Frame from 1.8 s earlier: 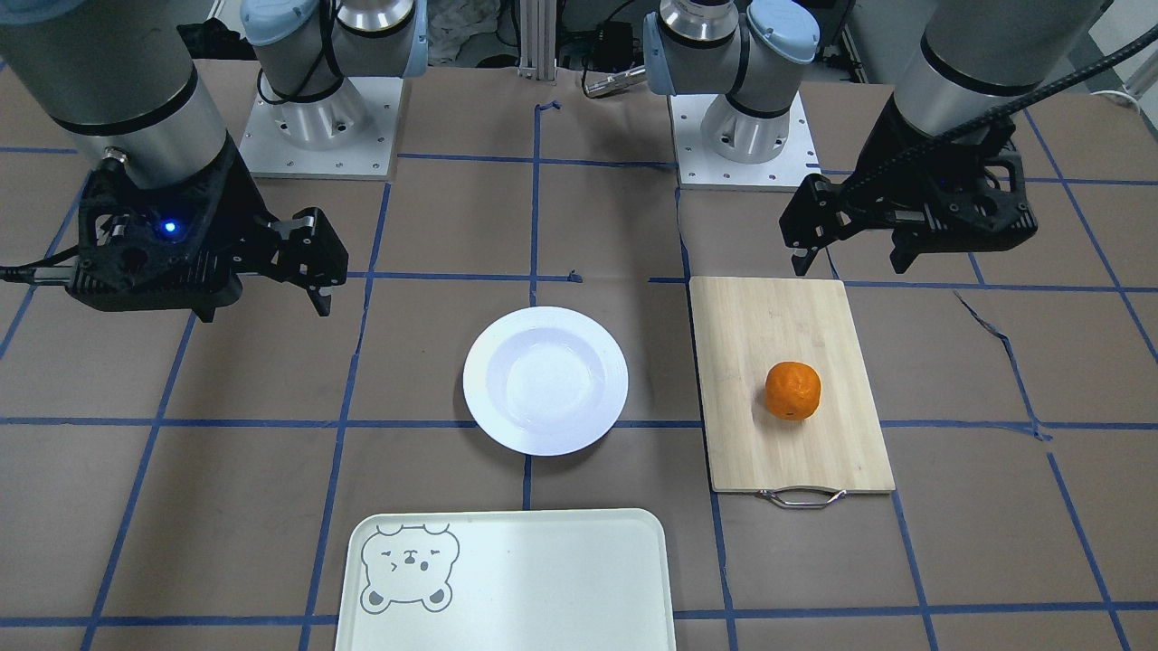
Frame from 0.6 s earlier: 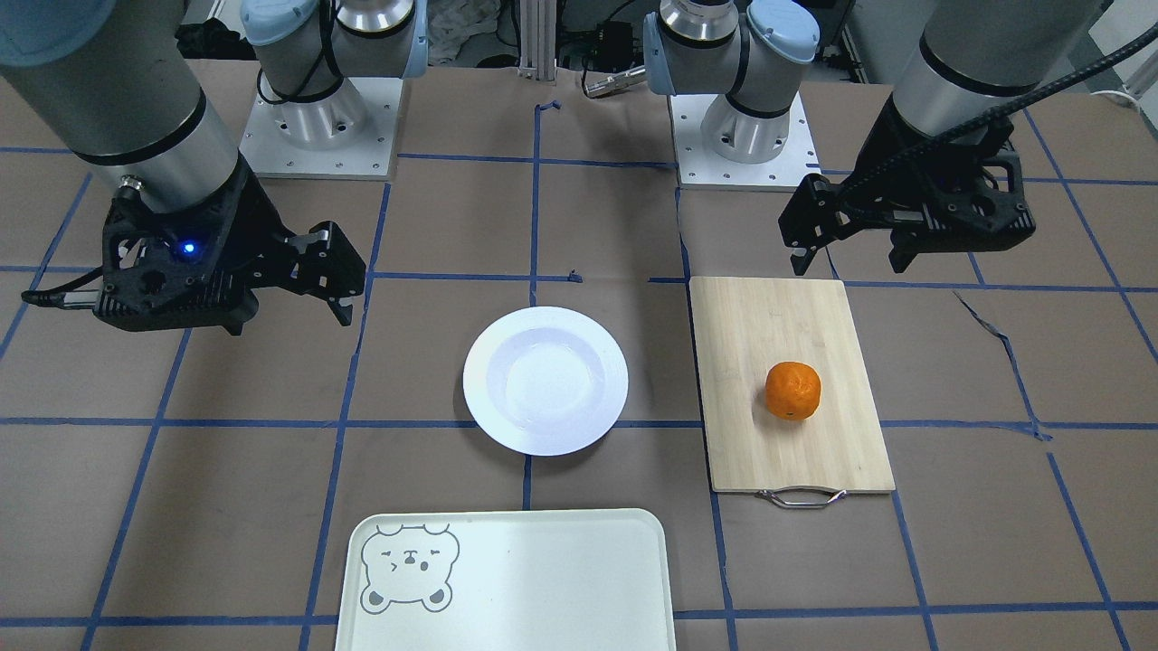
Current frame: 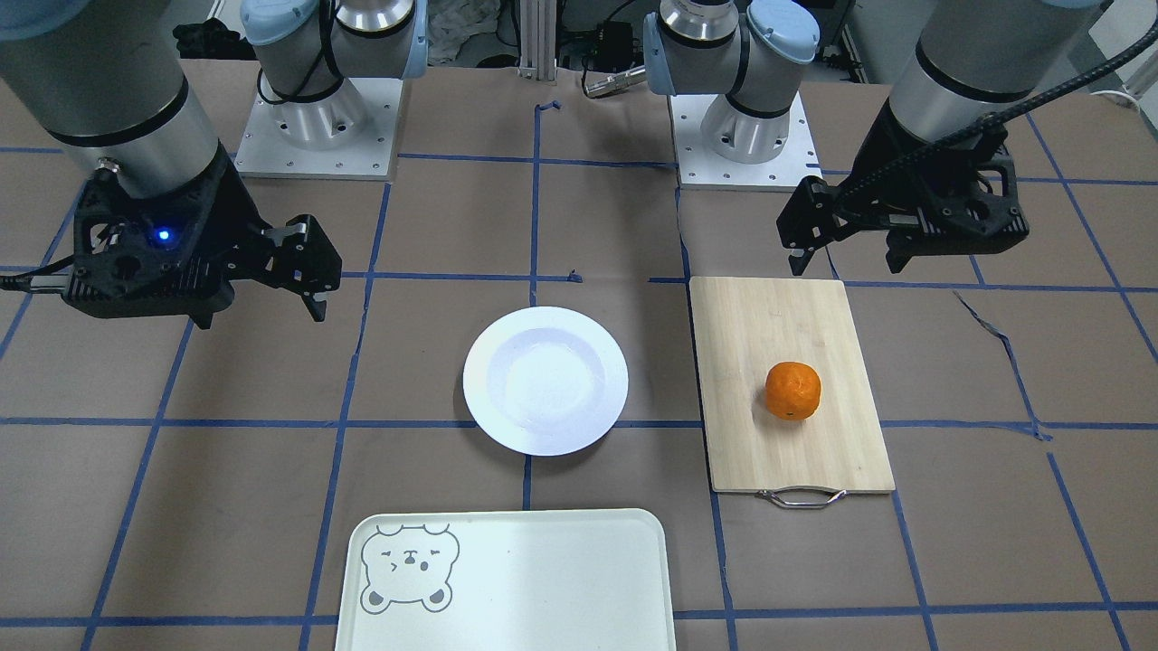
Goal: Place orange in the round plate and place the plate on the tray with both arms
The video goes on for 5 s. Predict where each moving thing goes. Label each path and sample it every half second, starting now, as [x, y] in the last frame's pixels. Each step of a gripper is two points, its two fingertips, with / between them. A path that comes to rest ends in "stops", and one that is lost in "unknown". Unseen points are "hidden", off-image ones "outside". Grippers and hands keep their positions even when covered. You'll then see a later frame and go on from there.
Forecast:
orange: [791, 391] [791, 391] [791, 391] [791, 391] [790, 391] [789, 391] [785, 391] [724, 394] [663, 398] [609, 396] [563, 389]
robot's left gripper: [885, 265]/[797, 268] [884, 266]/[797, 270] [879, 296]/[800, 302] [856, 353]/[787, 350] [827, 372]/[764, 360] [822, 392]/[761, 376] [812, 397]/[764, 384] [807, 418]/[755, 407] [705, 416]/[652, 412] [625, 394]/[575, 390] [579, 383]/[531, 380]
robot's right gripper: [318, 312]/[214, 318] [312, 312]/[208, 319] [311, 312]/[207, 319] [307, 314]/[203, 320] [292, 317]/[188, 322] stops

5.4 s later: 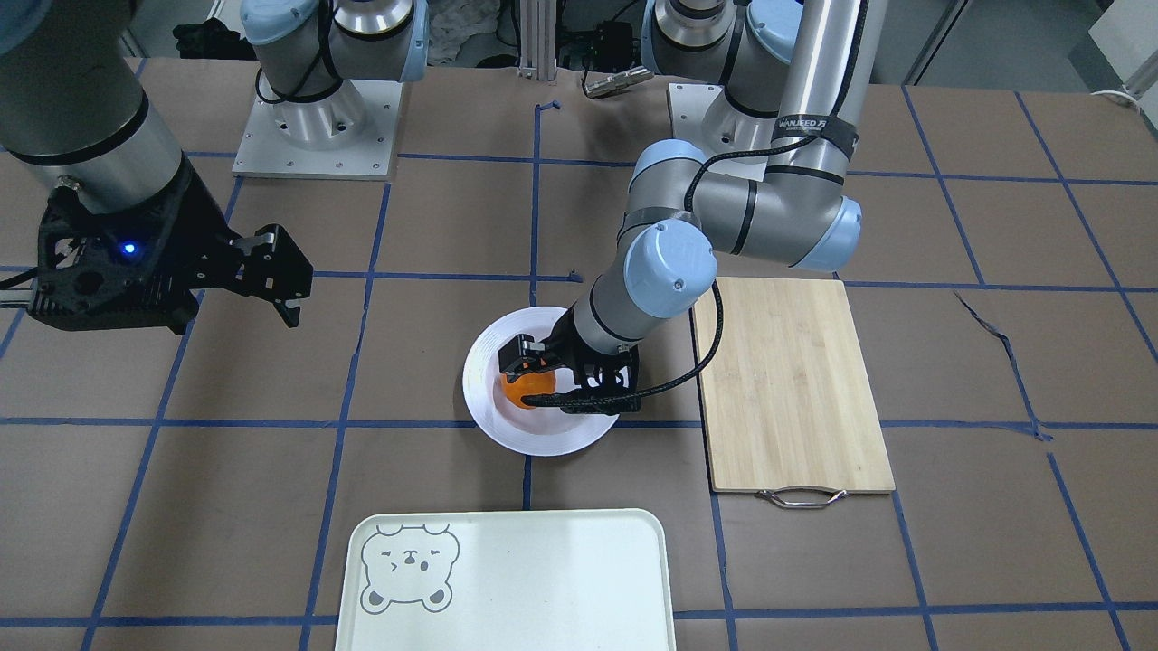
orange: [528, 383] [538, 388] [548, 394] [555, 398] [555, 398] [555, 398] [555, 398] [557, 399] [563, 406] [565, 436] [550, 548]
white round plate: [545, 380] [545, 380] [545, 380] [545, 380] [545, 380] [545, 380] [546, 380] [547, 381] [549, 386] [546, 414] [529, 513]
robot's left gripper: [574, 376]/[516, 375] [620, 387]/[556, 389] [762, 381]/[687, 388] [887, 313]/[803, 328] [893, 278]/[808, 293] [853, 276]/[772, 285] [860, 273]/[778, 280] [862, 272]/[781, 279] stops
robot's right gripper: [291, 317]/[189, 324] [304, 325]/[205, 332] [371, 341]/[288, 349] [444, 359]/[379, 363] [497, 361]/[444, 364] [519, 357]/[469, 360] [523, 357]/[480, 359] [514, 359]/[497, 359] [505, 366]/[501, 366] [501, 385]/[497, 385] [473, 517]/[469, 516]

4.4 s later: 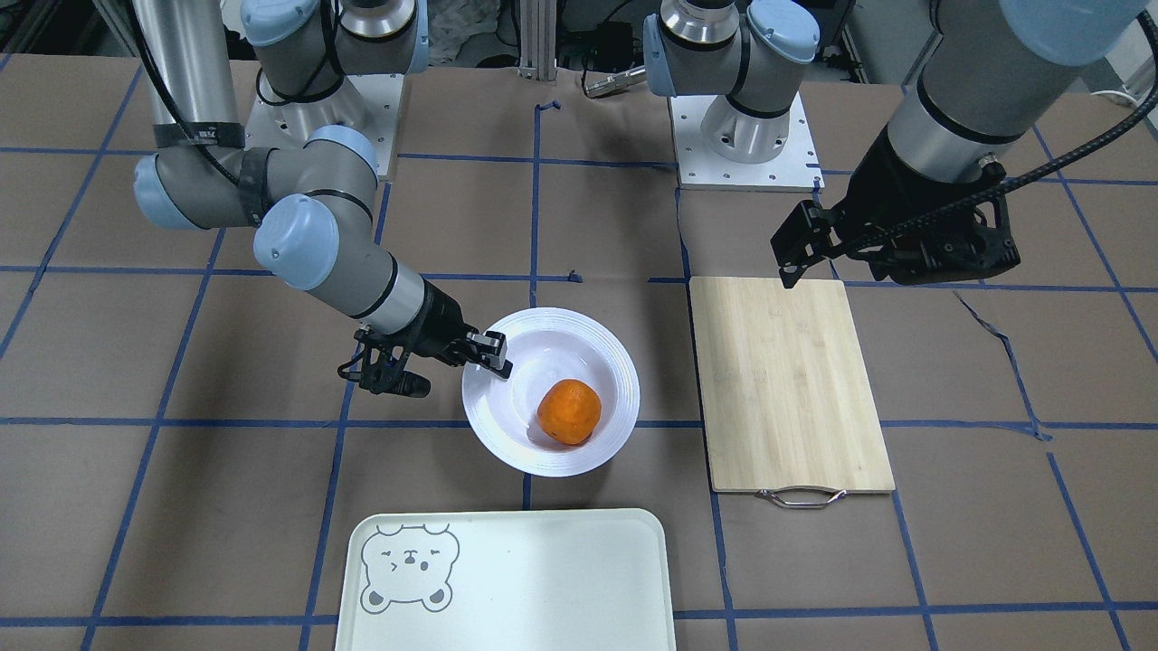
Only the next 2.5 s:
orange: [568, 411] [553, 522] [539, 631] [533, 630] stops
white round plate: [550, 391] [533, 490] [516, 588] stops
robot's right gripper: [506, 376]/[503, 375] [477, 478]/[474, 478] [471, 572]/[467, 570] [450, 578]/[429, 568] [403, 527]/[329, 512] [357, 400]/[260, 398]

